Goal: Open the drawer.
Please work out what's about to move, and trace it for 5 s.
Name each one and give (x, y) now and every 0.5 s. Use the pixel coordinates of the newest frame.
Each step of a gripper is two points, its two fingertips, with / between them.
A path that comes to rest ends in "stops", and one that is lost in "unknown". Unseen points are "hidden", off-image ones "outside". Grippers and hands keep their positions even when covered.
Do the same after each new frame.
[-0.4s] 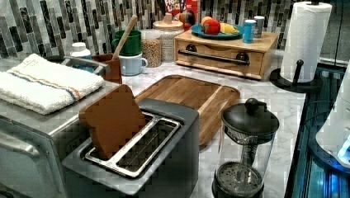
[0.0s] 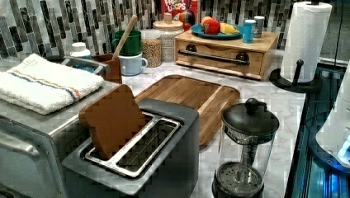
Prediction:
black robot gripper: outside outside (188, 31)/(208, 27) (194, 31)/(212, 27) (203, 33)/(218, 27) (202, 36)/(215, 29) (196, 38)/(207, 32) (196, 49)/(208, 42) (198, 50)/(209, 43) (201, 59)/(213, 52) (203, 63)/(215, 57)

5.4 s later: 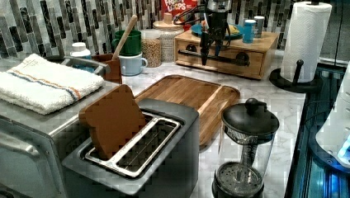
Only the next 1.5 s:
wooden drawer with black handle: (218, 58) (218, 58) (217, 59) (213, 63)
black robot gripper: (204, 65)/(216, 58) (200, 70)/(213, 63) (194, 70)/(210, 64) (182, 77)/(200, 71)

